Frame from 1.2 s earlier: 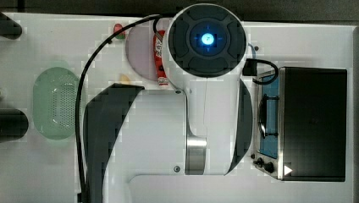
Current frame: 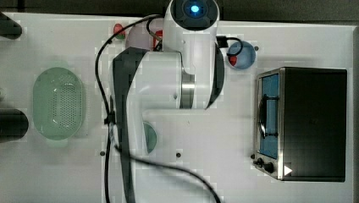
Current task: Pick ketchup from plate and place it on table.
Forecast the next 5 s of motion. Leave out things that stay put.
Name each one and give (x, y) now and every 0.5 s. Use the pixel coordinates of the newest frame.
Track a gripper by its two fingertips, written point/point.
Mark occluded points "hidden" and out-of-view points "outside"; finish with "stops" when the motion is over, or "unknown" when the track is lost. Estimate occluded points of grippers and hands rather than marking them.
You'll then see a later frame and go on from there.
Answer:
red ketchup bottle: (161, 58) (161, 58) (161, 58) (161, 58) (161, 58) (161, 58) (162, 56) hidden hidden (194, 98) hidden
gripper: (191, 81)/(165, 64) (187, 72)/(162, 64) (181, 54)/(156, 51) (176, 55)/(153, 53) (174, 59)/(153, 57) (171, 57)/(156, 56) (175, 52)/(158, 51) (177, 39)/(157, 35) (199, 66)/(178, 60) (202, 108)/(185, 102) (200, 128)/(182, 121)

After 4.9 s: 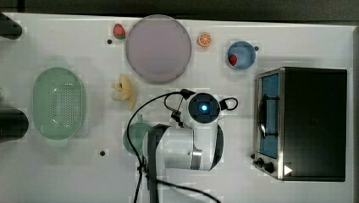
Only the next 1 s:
gripper: (199, 126)/(183, 120) (200, 131)/(178, 123) (210, 111)/(185, 96)

